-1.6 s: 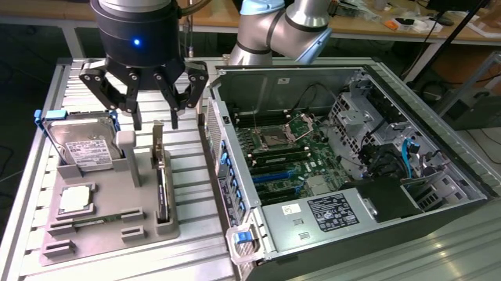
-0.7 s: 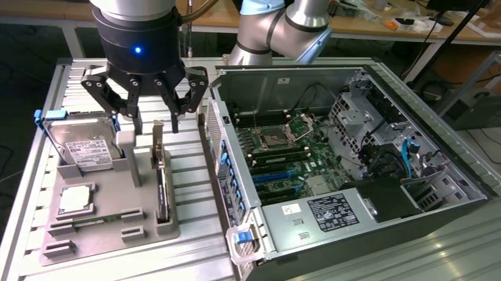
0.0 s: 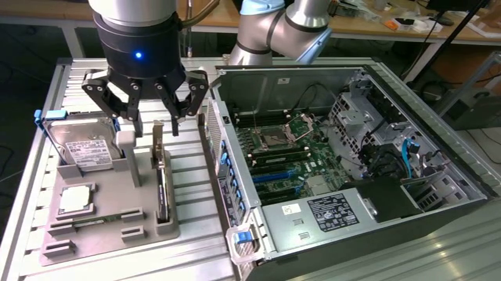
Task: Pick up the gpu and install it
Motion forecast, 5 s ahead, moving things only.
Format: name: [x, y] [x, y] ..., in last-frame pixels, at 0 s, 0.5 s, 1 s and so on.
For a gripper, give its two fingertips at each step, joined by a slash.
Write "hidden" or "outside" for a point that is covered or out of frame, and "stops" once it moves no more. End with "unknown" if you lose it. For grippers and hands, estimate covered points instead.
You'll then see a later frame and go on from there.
gripper: [174, 131]/[142, 133] [174, 133]/[142, 134] [174, 134]/[142, 136] [174, 134]/[142, 136] [174, 136]/[143, 138] [175, 139]/[143, 141] [175, 141]/[143, 143] [175, 143]/[144, 145] [175, 145]/[144, 147] stops

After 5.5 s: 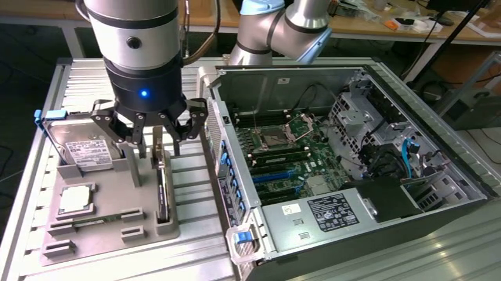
gripper: [176, 152]/[145, 154] [176, 155]/[146, 157] [176, 156]/[146, 158] [176, 157]/[146, 160] [175, 159]/[146, 161] [175, 162]/[146, 164] [175, 164]/[146, 166] [174, 166]/[146, 169] [174, 169]/[146, 171] [175, 171]/[147, 173] [175, 173]/[147, 175]

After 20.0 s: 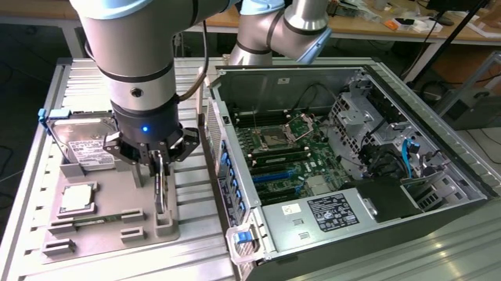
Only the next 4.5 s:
graphics card with metal bracket: [160, 179] [160, 177] [159, 176] [159, 175] [159, 174] [159, 174] [158, 173] [157, 173] stops
gripper: [166, 170]/[155, 171] [166, 168]/[155, 169] [165, 166]/[154, 166] [165, 164]/[154, 165] [165, 164]/[154, 165] [165, 164]/[154, 165] [164, 163]/[153, 164] [163, 162]/[152, 163] [162, 160]/[151, 161] [162, 157]/[150, 158]

